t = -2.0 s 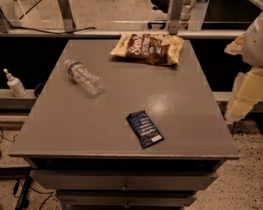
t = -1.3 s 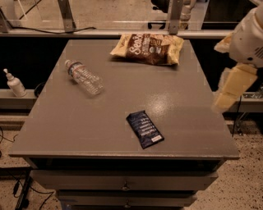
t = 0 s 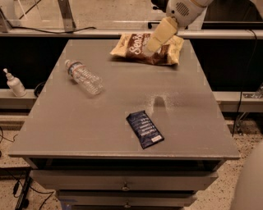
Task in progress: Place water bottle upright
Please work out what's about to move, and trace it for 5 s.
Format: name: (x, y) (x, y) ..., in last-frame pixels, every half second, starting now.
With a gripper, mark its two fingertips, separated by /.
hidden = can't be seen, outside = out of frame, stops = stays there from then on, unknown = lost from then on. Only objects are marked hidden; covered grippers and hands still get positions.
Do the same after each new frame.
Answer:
robot gripper with yellow fingers: (146, 54)/(158, 20) (144, 53)/(157, 19) (127, 57)/(142, 23) (106, 61)/(125, 29) (92, 68)/(113, 36) (82, 73)/(105, 41) (76, 76)/(101, 45) (67, 74)/(93, 46) (62, 75)/(91, 48) (63, 81)/(94, 54) (64, 84)/(94, 58)

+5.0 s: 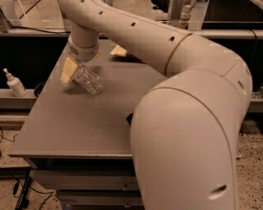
clear plastic water bottle: (85, 78) (87, 75) (89, 73) (91, 69) (93, 64) (95, 57) (95, 45) (94, 48) (101, 52) (114, 52) (120, 54)
robot gripper with yellow fingers: (64, 84)/(94, 58) (71, 82)/(90, 63) (78, 79)/(85, 67) (78, 74)/(87, 62) (78, 66)/(86, 55) (78, 57)/(86, 47) (80, 41)/(85, 34) (79, 45)/(84, 37) (88, 49)/(93, 41) (102, 49)/(107, 41) (108, 52)/(115, 44)

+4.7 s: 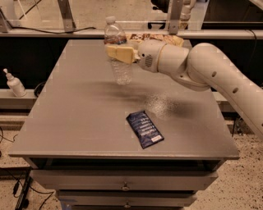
clear plastic water bottle: (118, 52) (122, 55) (124, 59) (126, 64) (127, 68) (129, 66) (123, 64) (113, 74) (102, 88) (91, 92) (92, 93)
robot gripper with yellow fingers: (106, 49)/(112, 41) (109, 53)/(116, 45) (112, 58)/(120, 49) (114, 63)/(122, 53) (116, 67)/(124, 57) (117, 69)/(126, 58) (118, 75)/(133, 60) (119, 78)/(137, 63) (119, 72)/(134, 57) (118, 69)/(136, 46) (111, 64)/(130, 40)

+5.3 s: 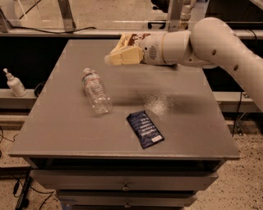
clear plastic water bottle: (97, 92) (108, 88) (109, 88) (98, 92) (95, 93) (95, 92) (100, 90) (106, 89) (108, 88) (108, 89) (109, 85)
robot gripper with yellow fingers: (106, 60)/(123, 37) (94, 63)/(116, 38) (89, 67)/(113, 40) (84, 72)/(111, 43) (78, 78)/(108, 48) (72, 83)/(106, 55) (67, 87)/(103, 59) (69, 92)/(106, 67) (77, 93)/(105, 72) (88, 91)/(102, 77) (92, 86)/(102, 74)

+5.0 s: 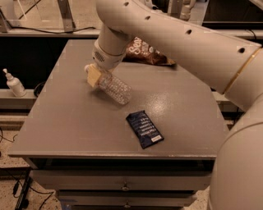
clear plastic water bottle: (109, 85) (119, 78) (128, 73) (133, 69) (138, 66) (142, 65) (156, 59) (167, 56) (171, 57) (176, 59) (180, 61)
robot gripper with yellow fingers: (92, 86)/(102, 74) (101, 77)/(110, 66) (110, 67)/(118, 58) (116, 63)/(125, 54) (122, 59)/(131, 50) (128, 58)/(136, 50) (143, 52)/(150, 44) (153, 49)/(162, 41) (159, 51)/(169, 43) (164, 53)/(175, 44) (170, 55)/(181, 47)

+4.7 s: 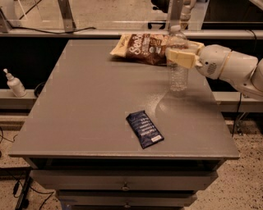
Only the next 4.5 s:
clear plastic water bottle: (178, 59) (182, 62) (182, 65) (182, 67) (180, 70) (181, 73) stops
robot gripper with yellow fingers: (166, 53)/(177, 45) (172, 56)/(183, 48) (173, 59)/(185, 50) (172, 62)/(184, 53) (170, 66)/(183, 57) (171, 74)/(185, 62) (174, 84)/(188, 59) (180, 90)/(194, 52) (191, 84)/(205, 45) (204, 73)/(219, 31)

